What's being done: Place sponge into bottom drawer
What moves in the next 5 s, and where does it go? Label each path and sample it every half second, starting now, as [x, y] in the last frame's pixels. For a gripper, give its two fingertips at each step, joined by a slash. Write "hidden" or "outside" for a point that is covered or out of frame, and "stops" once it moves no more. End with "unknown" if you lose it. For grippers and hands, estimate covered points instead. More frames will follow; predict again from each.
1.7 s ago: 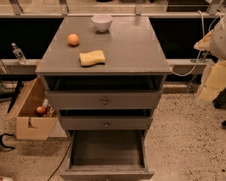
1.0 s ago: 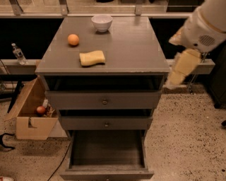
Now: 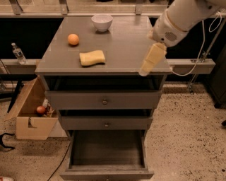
yellow sponge: [93, 58] [93, 58] [93, 58] [93, 58] [93, 58] [93, 58] [93, 58] [92, 58] [93, 57] [95, 56] [101, 61]
robot gripper: [143, 74]/[147, 36] [132, 66]/[137, 33] [120, 59]/[126, 29] [113, 62]/[119, 32] [106, 62]/[110, 33] [101, 63]/[105, 36] [97, 66]/[100, 40] [94, 67]/[96, 47] [95, 65]/[96, 50] [98, 62]/[99, 49] [105, 67]/[105, 54]

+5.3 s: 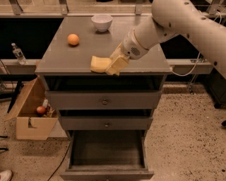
yellow sponge: [105, 65] [108, 77] [109, 94] [108, 108] [107, 118] [105, 127] [104, 135] [105, 136] [106, 140] [108, 144] [109, 148]
robot gripper: [109, 72]/[109, 58] [112, 84]/[113, 70] [114, 102]/[114, 87] [112, 116]/[113, 102] [110, 126]/[111, 113] [108, 134]/[109, 122] [107, 141]/[107, 131] [107, 143]/[108, 132] [108, 146]/[109, 136] [110, 150]/[111, 140] [111, 153]/[112, 144]

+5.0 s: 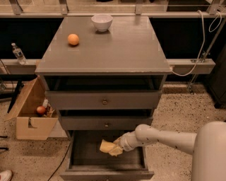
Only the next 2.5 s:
yellow sponge: [109, 148] [110, 148] [110, 148] [111, 149] [112, 150] [112, 152]
robot gripper: [111, 153]/[112, 144] [111, 154]/[113, 145] [111, 154]/[113, 145] [111, 155]/[114, 145] [111, 157]/[119, 144] [111, 160]/[123, 142]

